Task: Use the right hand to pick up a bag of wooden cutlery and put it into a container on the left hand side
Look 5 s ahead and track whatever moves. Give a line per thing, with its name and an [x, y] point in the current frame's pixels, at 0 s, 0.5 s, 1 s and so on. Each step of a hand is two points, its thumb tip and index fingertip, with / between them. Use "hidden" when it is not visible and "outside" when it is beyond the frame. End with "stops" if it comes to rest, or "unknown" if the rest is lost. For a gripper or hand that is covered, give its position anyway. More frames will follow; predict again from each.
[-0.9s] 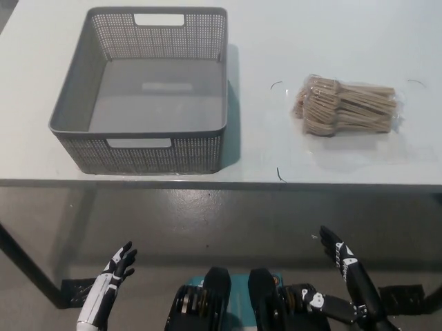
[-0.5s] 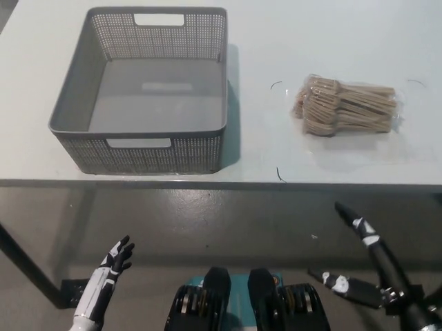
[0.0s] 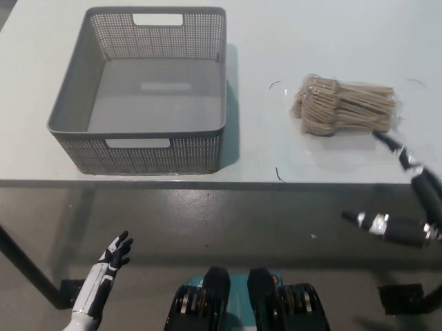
bag of wooden cutlery: [346, 106] [346, 106] [346, 106] [346, 106] [346, 106] [346, 106] [346, 106] [341, 96] [336, 68] [328, 34] [276, 17]
left hand: [128, 248]/[127, 232] [127, 249]/[126, 232] [126, 259]/[125, 243] [127, 259]/[126, 243] [128, 259]/[127, 243] [131, 263]/[130, 247] [132, 264]/[132, 248] [133, 259]/[133, 243] [135, 258]/[135, 242] stops
right hand: [343, 214]/[374, 132] [377, 127]/[396, 42] [369, 96]/[374, 26] [364, 109]/[363, 48] [356, 119]/[356, 63] [341, 132]/[345, 81] [345, 136]/[345, 84] [339, 116]/[342, 77] [335, 71]/[345, 41] [331, 27]/[339, 6] [281, 6]/[288, 0]

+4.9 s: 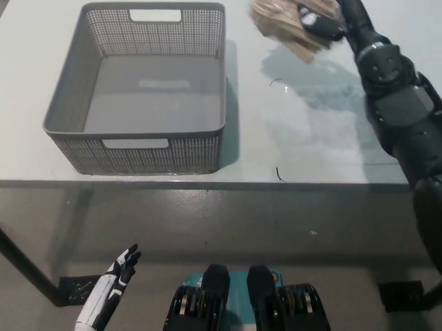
bag of wooden cutlery: [294, 19] [204, 10] [144, 27] [137, 77] [143, 111] [148, 122] stops
left hand: [136, 260]/[137, 244] [138, 260]/[138, 245] [142, 256]/[143, 240] [147, 253]/[148, 238] [148, 254]/[150, 238] [148, 253]/[151, 237] [150, 255]/[152, 239] [150, 257]/[152, 242] [148, 262]/[150, 247] [147, 261]/[149, 246] [146, 257]/[147, 241]
right hand: [300, 7]/[307, 0] [206, 2]/[212, 0] [148, 16]/[152, 0] [137, 71]/[135, 43] [137, 113]/[133, 72] [146, 126]/[142, 63] [212, 36]/[226, 18] [278, 46]/[316, 0] [316, 169]/[361, 100] [332, 241]/[368, 190] [331, 257]/[361, 209]

